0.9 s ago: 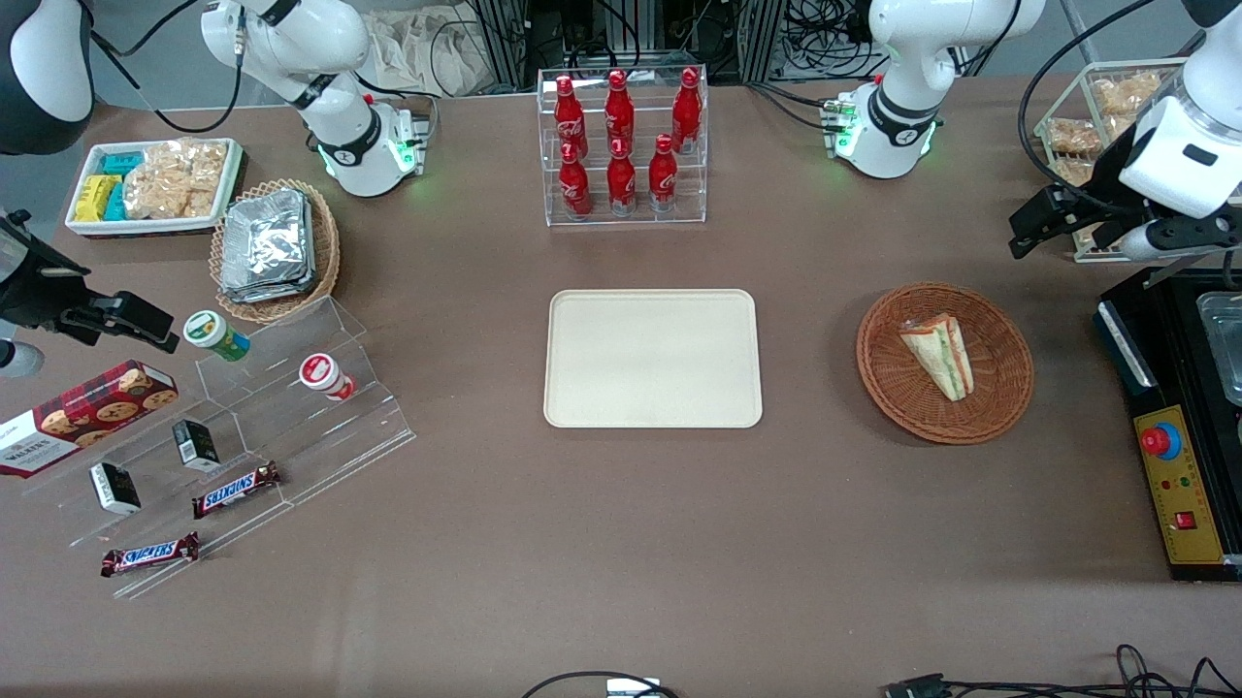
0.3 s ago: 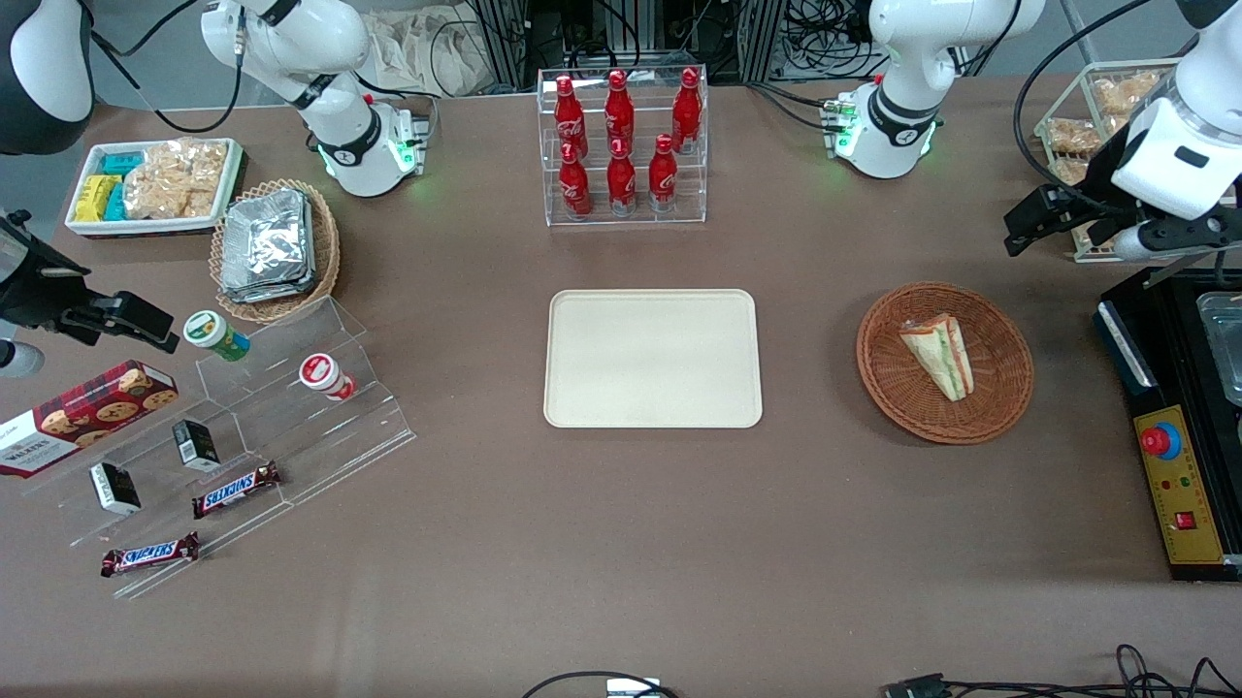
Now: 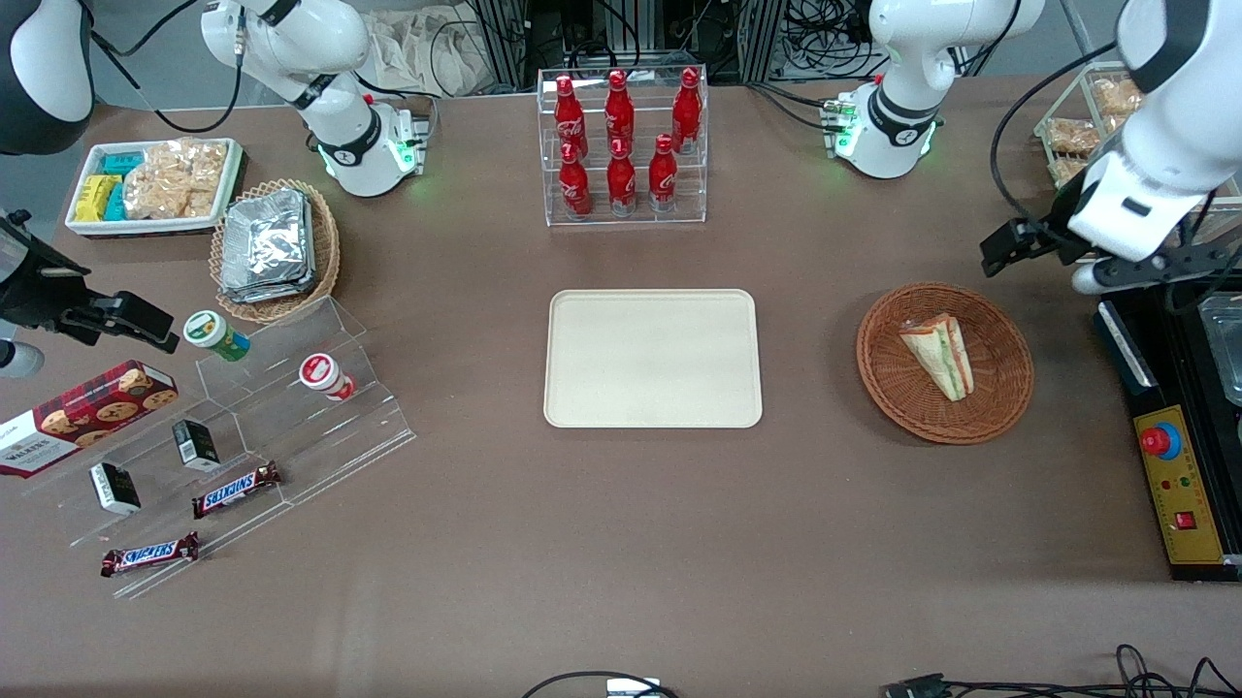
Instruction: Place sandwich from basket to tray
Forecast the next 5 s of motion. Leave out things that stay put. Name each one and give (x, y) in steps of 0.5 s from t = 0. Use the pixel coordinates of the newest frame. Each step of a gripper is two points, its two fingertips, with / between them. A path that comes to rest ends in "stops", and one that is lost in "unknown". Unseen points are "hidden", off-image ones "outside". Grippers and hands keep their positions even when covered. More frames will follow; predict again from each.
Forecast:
triangular sandwich: (939, 355) (939, 355) (939, 355) (939, 355) (945, 355) (982, 332) (999, 291) (891, 278) (748, 286) (738, 330) (735, 356)
gripper: (989, 272)/(1058, 260) (965, 312)/(1019, 297) (939, 339)/(986, 325) (927, 350)/(972, 335) (937, 350)/(954, 344) (976, 327)/(985, 325) (1040, 263)/(1053, 260) (865, 262)/(878, 262) (743, 260)/(754, 261) (730, 318)/(739, 319) (728, 338)/(736, 340)

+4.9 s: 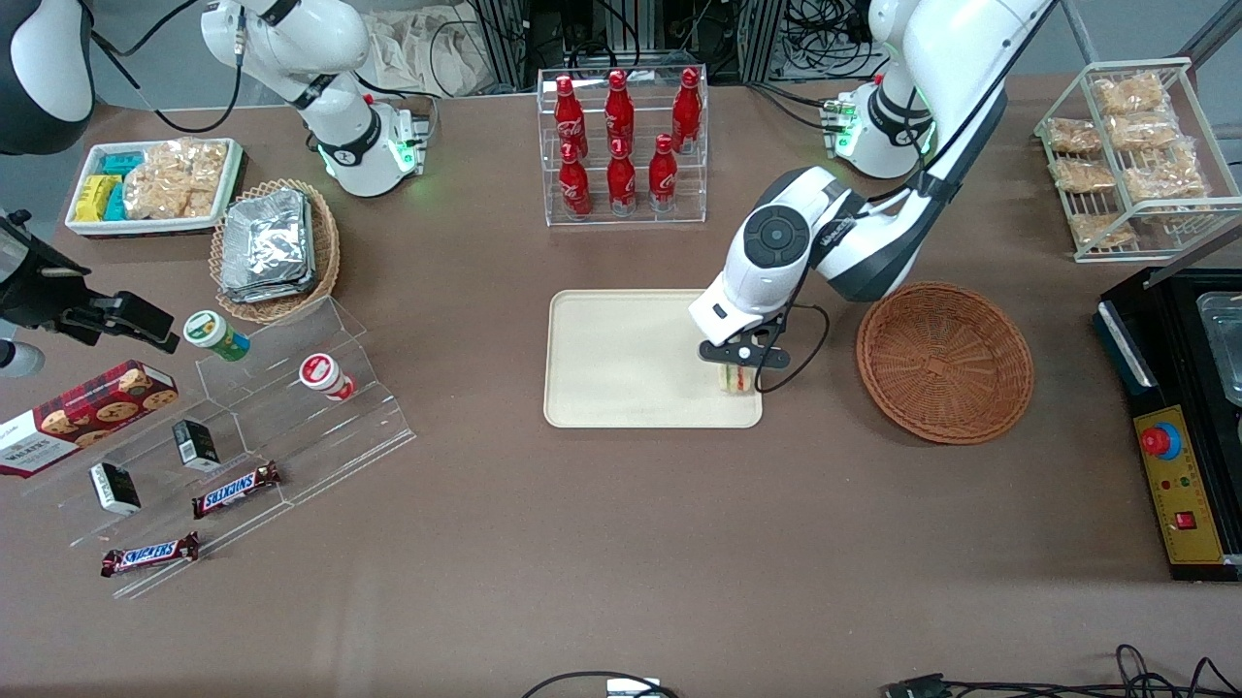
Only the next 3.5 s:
gripper: (729, 335)/(738, 337) (726, 346)/(734, 347) (720, 347)/(740, 350) (706, 344)/(756, 350) (713, 347)/(766, 351) (766, 324)/(830, 325) (990, 286)/(1065, 287) (1035, 247)/(1117, 245)

